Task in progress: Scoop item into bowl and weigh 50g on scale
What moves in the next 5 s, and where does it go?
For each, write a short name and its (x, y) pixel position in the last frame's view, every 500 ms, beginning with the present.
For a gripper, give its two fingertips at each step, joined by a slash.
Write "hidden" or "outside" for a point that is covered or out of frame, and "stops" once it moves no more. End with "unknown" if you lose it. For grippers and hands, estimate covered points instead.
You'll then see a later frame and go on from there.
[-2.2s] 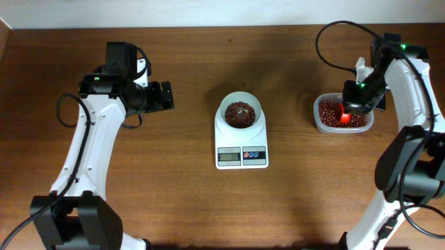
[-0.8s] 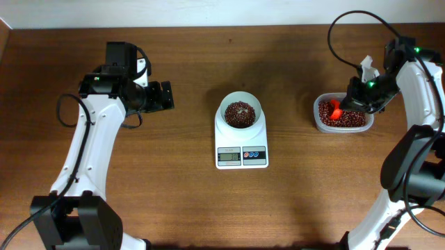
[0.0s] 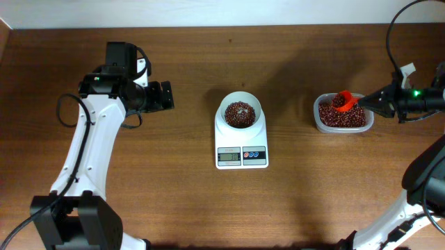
red measuring scoop: (348, 101) (345, 96) (286, 94) (251, 98) (255, 89) (253, 89) (251, 92) stops
robot's right gripper: (360, 103)/(360, 103) (357, 98)/(357, 98) (300, 93)/(300, 93) (263, 101)/(263, 101) (262, 90)/(262, 90) (259, 88)/(260, 88) (252, 95)/(252, 95) stops

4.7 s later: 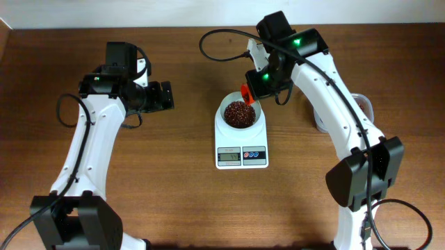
red measuring scoop: (250, 93) (249, 93) (249, 95) (251, 95) (249, 97) (249, 96) (249, 95) (246, 89) (304, 100) (362, 112) (356, 113)
robot's right gripper: (254, 94)/(254, 94) (254, 94)/(254, 94) (253, 97)/(253, 97) (256, 96)/(257, 96) (254, 97)/(254, 97) (253, 97)/(253, 97) (253, 97)/(253, 97) (251, 92)/(252, 91) (268, 87)/(269, 86) (357, 108)/(357, 108) (358, 98)/(358, 98)

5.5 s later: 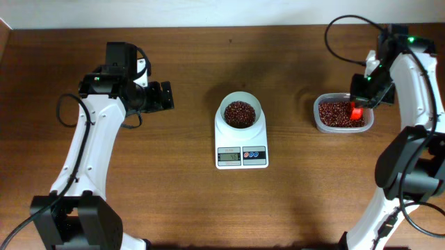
red measuring scoop: (357, 110) (357, 113) (359, 110) (366, 97) (296, 75) (256, 90) (250, 94) (276, 91) (301, 88) (344, 95) (347, 100)
robot's right gripper: (356, 106)/(356, 106) (359, 113)/(359, 113) (362, 108)/(362, 108) (373, 97)/(373, 97) (303, 77)/(303, 77) (263, 89)/(264, 89) (255, 92)/(255, 91) (257, 90)/(257, 90) (251, 89)/(251, 89) (344, 95)/(344, 95) (340, 105)/(340, 105)

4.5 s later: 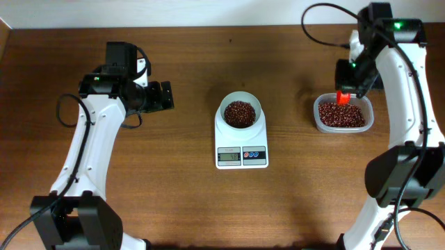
red measuring scoop: (343, 95) (347, 100) (351, 104) (348, 111) (343, 109) (302, 90) (258, 97) (247, 98) (247, 99) (247, 102) (247, 105)
robot's right gripper: (344, 93)/(344, 93) (341, 104)/(341, 104) (347, 101)/(347, 101) (352, 108)/(352, 108) (357, 107)/(358, 107) (294, 88)/(294, 88) (249, 96)/(249, 96) (250, 90)/(250, 90) (306, 76)/(307, 76) (251, 94)/(251, 94) (249, 103)/(249, 103)

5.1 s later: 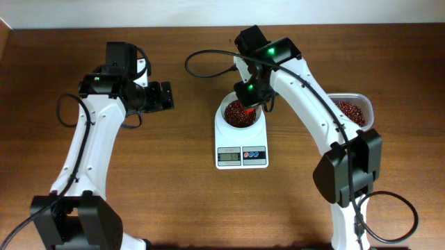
red measuring scoop: (247, 106) (244, 107) (245, 102) (252, 90) (315, 95) (353, 107) (353, 110) (358, 110) (364, 110) stops
robot's right gripper: (248, 103)/(248, 103) (242, 108)/(242, 108) (255, 97)/(255, 97) (254, 96)/(254, 96) (341, 84)/(341, 84) (352, 107)/(352, 108) (344, 107)/(368, 112) (341, 85)/(341, 85) (383, 112)/(383, 112) (379, 95)/(381, 96) (355, 87)/(386, 101)

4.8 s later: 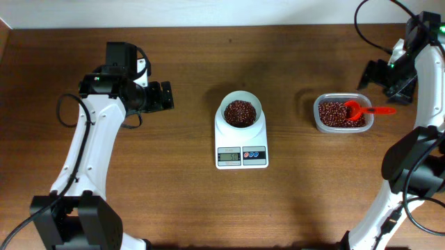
red measuring scoop: (365, 110) (365, 110) (364, 110) (364, 110) (360, 110) (355, 113) (359, 107) (349, 95) (322, 92) (288, 97) (255, 102)
robot's left gripper: (139, 106)/(172, 100) (146, 95)/(168, 89) (210, 118)/(218, 118) (208, 122)/(240, 133) (208, 120)/(238, 130) (208, 120)/(241, 131) (208, 154)/(241, 168) (210, 161)/(241, 174) (208, 146)/(239, 158) (186, 141)/(219, 141) (181, 139)/(214, 138)
robot's right gripper: (358, 88)/(386, 100) (357, 87)/(383, 99) (363, 93)/(395, 105) (367, 106)/(388, 120) (369, 107)/(374, 109) (362, 104)/(362, 104) (356, 104)/(356, 104) (353, 87)/(353, 87) (286, 78)/(286, 78) (249, 92)/(249, 92) (247, 102)/(247, 102)

